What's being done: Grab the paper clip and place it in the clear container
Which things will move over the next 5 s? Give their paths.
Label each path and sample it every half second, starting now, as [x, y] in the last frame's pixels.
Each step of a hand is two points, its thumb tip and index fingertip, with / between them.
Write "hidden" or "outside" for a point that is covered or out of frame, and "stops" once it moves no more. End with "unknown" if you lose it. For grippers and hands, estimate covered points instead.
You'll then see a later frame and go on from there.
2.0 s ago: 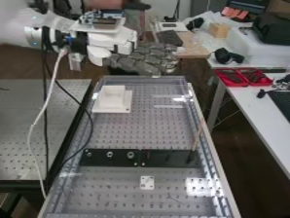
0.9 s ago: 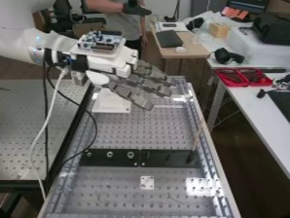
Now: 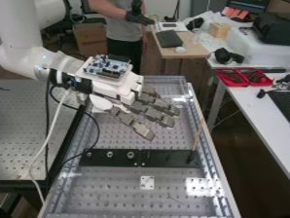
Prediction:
five-fingered robot hand: [138, 107]/[160, 98] [144, 130]/[163, 123] [150, 151]/[166, 146] [154, 165]/[167, 160] [155, 168]/[167, 163] [156, 171]/[167, 167] [156, 173]/[167, 169] [157, 173]/[167, 170] stops
human hand in black glove on the left: [147, 22]/[155, 22] [150, 30]/[158, 31] [152, 38]/[160, 39] [152, 42]/[160, 44] [153, 44]/[161, 47] [153, 46]/[161, 49] [154, 48]/[161, 51] stops

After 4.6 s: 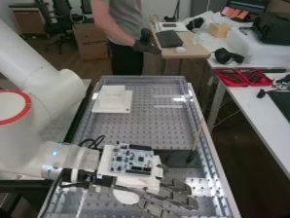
five-fingered robot hand: [159, 175]/[167, 172] [158, 174]/[166, 170] [158, 172]/[165, 169] [158, 170]/[165, 166] [157, 166]/[165, 162] [157, 161]/[165, 157] [156, 150]/[164, 146] [152, 109]/[160, 105] [148, 68]/[157, 64] [153, 64]/[161, 60] [160, 78]/[171, 75]
human hand in black glove on the left: [155, 49]/[161, 53] [154, 49]/[161, 52] [154, 49]/[160, 52] [154, 48]/[160, 50] [154, 42]/[160, 43] [154, 36]/[161, 36] [154, 30]/[161, 29] [153, 22]/[160, 21] [151, 14]/[159, 13] [153, 17]/[160, 16] [154, 23]/[161, 22]

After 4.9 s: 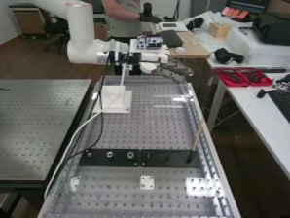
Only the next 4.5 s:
five-fingered robot hand: [159, 75]/[169, 73] [161, 91]/[178, 86] [162, 81]/[180, 75] [161, 70]/[180, 63] [155, 57]/[172, 48] [149, 44]/[164, 34] [145, 39]/[160, 26] [142, 36]/[158, 22] stops
human hand in black glove on the left: [154, 21]/[161, 20] [153, 28]/[160, 28] [153, 17]/[160, 17] [152, 8]/[159, 7] [150, 5]/[157, 4] [147, 2]/[155, 1] outside outside [146, 1]/[153, 0] [146, 1]/[154, 0]

